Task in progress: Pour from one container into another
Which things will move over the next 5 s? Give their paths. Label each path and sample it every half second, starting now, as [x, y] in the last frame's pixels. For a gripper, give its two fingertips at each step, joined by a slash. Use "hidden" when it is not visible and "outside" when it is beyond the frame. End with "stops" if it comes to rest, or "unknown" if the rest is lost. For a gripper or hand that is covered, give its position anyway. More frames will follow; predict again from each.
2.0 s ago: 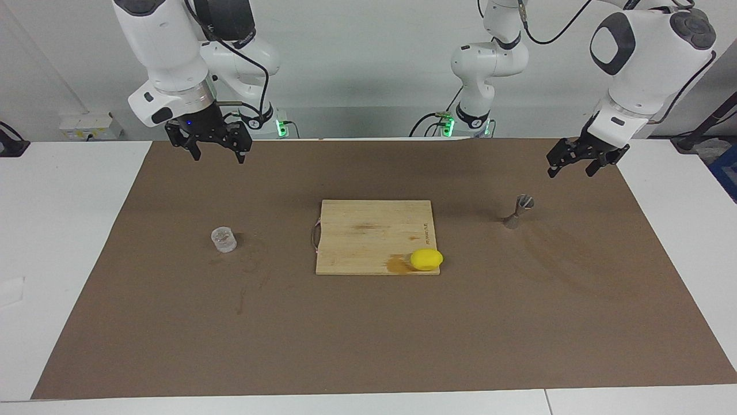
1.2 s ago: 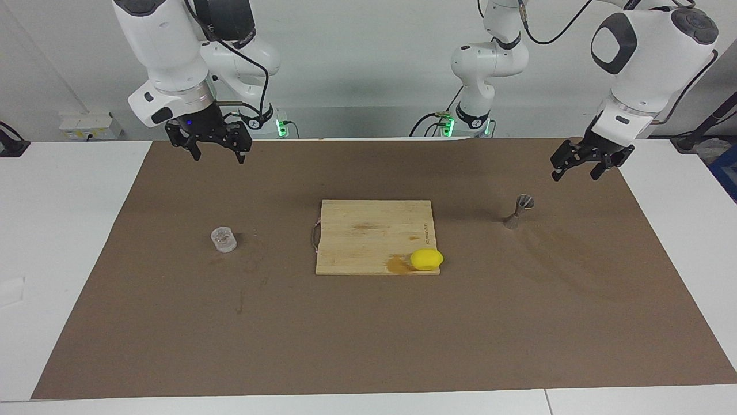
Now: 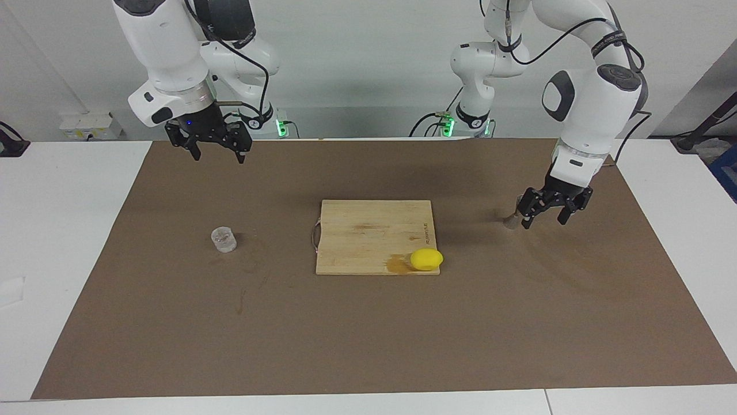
robot's left gripper: [528, 226]/[561, 222] [505, 215]/[538, 212] [496, 201]/[529, 200] [522, 193]/[551, 209] [524, 185]/[542, 212] [531, 179]/[539, 211] [516, 186]/[524, 215] [516, 186]/[526, 213] [515, 189]/[526, 214] [518, 191]/[529, 215] [517, 198]/[524, 212]

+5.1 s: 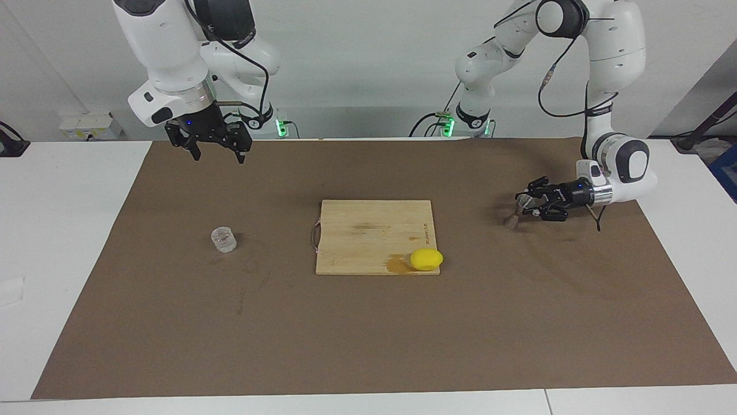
metal jigger: [517, 211] [514, 213] [492, 213] [448, 206] [409, 207] [359, 214] [346, 218] stops
robot's left gripper: [518, 199]/[524, 212] [515, 199]/[521, 213] [489, 198]/[492, 214] [451, 193]/[454, 208] [396, 197]/[400, 213] [350, 201]/[355, 216] [339, 205]/[344, 219] [339, 206]/[345, 222] [346, 203]/[357, 228] [374, 202]/[383, 227] [421, 188]/[424, 214]
robot's right gripper: [200, 157]/[240, 160] [200, 157]/[240, 160] [200, 157]/[240, 160] [200, 157]/[240, 160] [199, 157]/[240, 160] [201, 157]/[234, 168] [206, 173]/[220, 195] [195, 195]/[197, 224] [187, 213]/[186, 239] [197, 224]/[198, 249] [210, 227]/[211, 252]

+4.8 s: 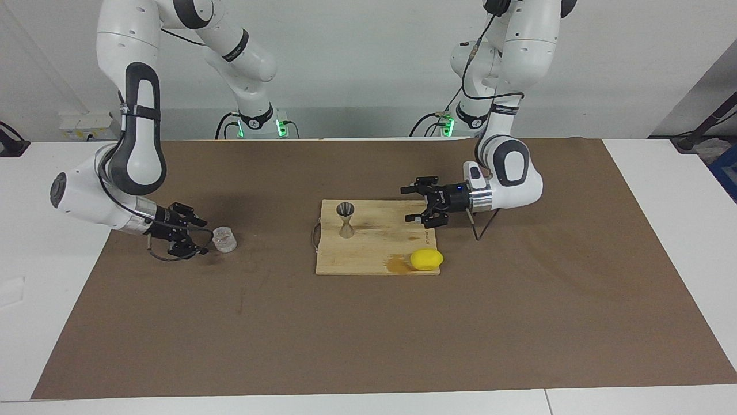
small clear glass: [223, 240] [223, 240] [223, 240] [224, 239] [239, 231] [270, 221] [296, 216] [312, 214] [316, 218] [317, 220] [326, 216]
robot's left gripper: [401, 194]/[406, 219] [473, 182]/[473, 210] [518, 190]/[519, 219] [546, 187]/[552, 219] [555, 179]/[568, 212] [560, 177]/[583, 207] [561, 184]/[595, 204] [558, 188]/[593, 199] [566, 185]/[604, 192] [579, 181]/[617, 186] [575, 184]/[614, 187]
robot's right gripper: [205, 226]/[206, 251] [219, 228]/[221, 253] [221, 233]/[223, 250] [221, 234]/[222, 248] [230, 228]/[231, 243] [269, 214]/[271, 229] [294, 211]/[295, 227] [308, 209]/[309, 224] [311, 213]/[312, 229] [313, 215]/[313, 231] [320, 212]/[322, 227]

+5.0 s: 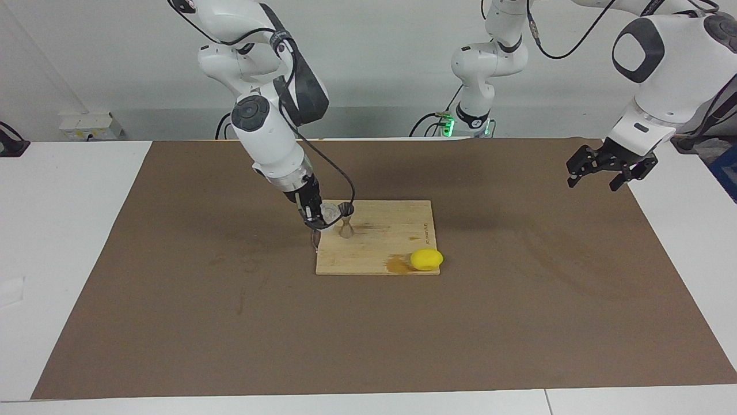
small clear glass: [327, 216] [333, 213] [328, 214] [327, 213] [326, 213] [327, 211] [329, 209] [327, 209] [323, 209] [270, 226] [247, 235]
robot's left gripper: [574, 184]/[613, 187] [572, 183]/[611, 186] [574, 182]/[613, 184] [574, 181]/[613, 183] [575, 180]/[614, 182] [576, 165]/[615, 167] stops
robot's right gripper: [321, 212]/[323, 227] [324, 209]/[328, 224] [322, 209]/[327, 223] [321, 208]/[327, 221] [320, 207]/[327, 220] [320, 206]/[327, 218] [323, 202]/[330, 215] [321, 203]/[327, 217] [306, 209]/[308, 224] [263, 221]/[262, 237] [240, 232]/[238, 248]

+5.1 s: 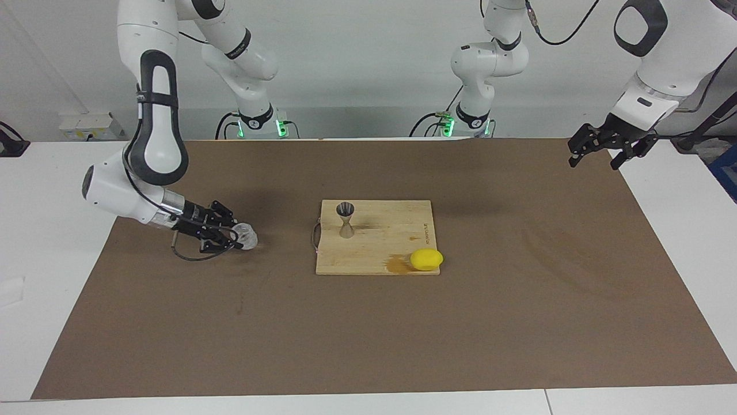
small clear glass: [244, 236] [228, 241] stops
robot's right gripper: [236, 234]/[234, 249] [225, 236]/[222, 251] [217, 233]/[211, 257] [200, 224]/[193, 250] [203, 208]/[216, 226] [218, 203]/[243, 214] [219, 180]/[254, 187] [200, 154]/[240, 159] [191, 155]/[232, 159] [186, 155]/[227, 159] [180, 155]/[221, 159]

